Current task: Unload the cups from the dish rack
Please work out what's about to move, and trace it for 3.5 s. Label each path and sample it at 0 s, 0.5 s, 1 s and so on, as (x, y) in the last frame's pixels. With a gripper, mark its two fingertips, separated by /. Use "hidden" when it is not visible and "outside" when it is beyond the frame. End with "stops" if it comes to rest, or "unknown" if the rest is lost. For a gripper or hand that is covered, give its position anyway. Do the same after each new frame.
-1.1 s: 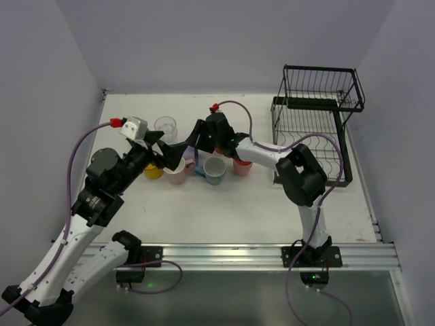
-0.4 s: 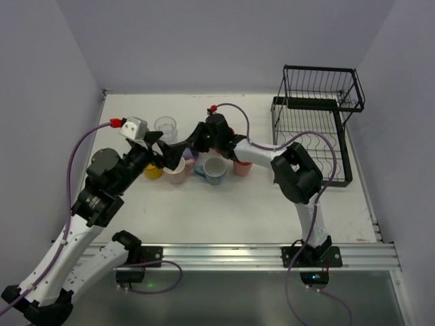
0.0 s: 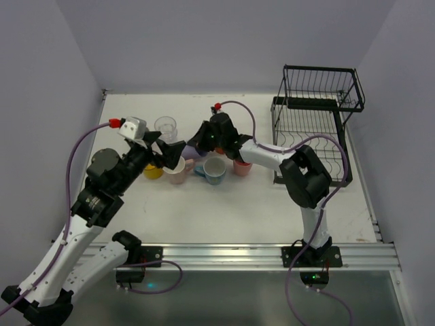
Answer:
lavender plastic cup: (194, 150) (195, 141) (196, 132) (194, 137) (192, 137) stops
robot's left gripper: (161, 133)/(184, 142) (140, 130)/(166, 135) (136, 130)/(163, 133) (135, 130)/(162, 133) (135, 130)/(162, 133) (135, 130)/(162, 133) (134, 130)/(161, 132) (124, 123)/(152, 125)
robot's right gripper: (189, 143)/(189, 143) (187, 122)/(187, 121) (189, 131)/(189, 131) (187, 138)/(187, 138) (185, 139)/(187, 137) (180, 142)/(192, 132) (174, 121)/(193, 107) (243, 128)/(268, 117)

